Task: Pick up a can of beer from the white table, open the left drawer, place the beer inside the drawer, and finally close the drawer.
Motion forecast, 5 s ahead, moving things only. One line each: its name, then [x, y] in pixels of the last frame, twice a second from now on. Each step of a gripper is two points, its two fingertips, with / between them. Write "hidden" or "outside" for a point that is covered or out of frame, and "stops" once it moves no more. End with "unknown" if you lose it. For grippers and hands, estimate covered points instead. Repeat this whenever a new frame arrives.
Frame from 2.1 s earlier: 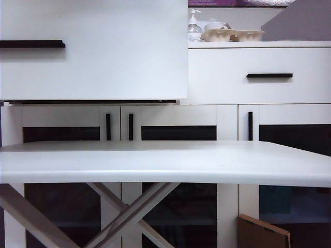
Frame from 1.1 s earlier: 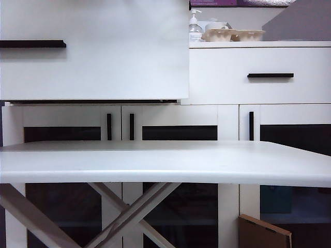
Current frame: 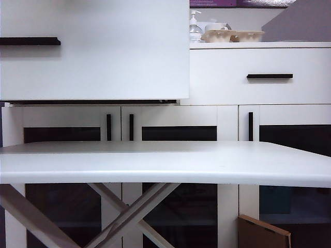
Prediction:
white drawer with black handle: [21, 44] [21, 44] [21, 44] [23, 45] [29, 49] [34, 52] [46, 57] [58, 63] [70, 69] [77, 72] [84, 75]
robot's left gripper: outside outside [38, 5]/[40, 5] [39, 14]/[41, 14] [45, 23]/[47, 22] [54, 32]/[55, 32] [70, 35]/[72, 35] [75, 48]/[77, 48] [70, 48]/[72, 48] [84, 57]/[85, 57] [89, 62]/[91, 62]

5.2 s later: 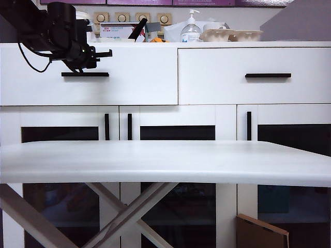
robot's left gripper: [91, 63]/[92, 63] [94, 67]/[95, 67] [89, 58]/[90, 58] [89, 61]/[90, 61] outside outside outside outside outside outside outside

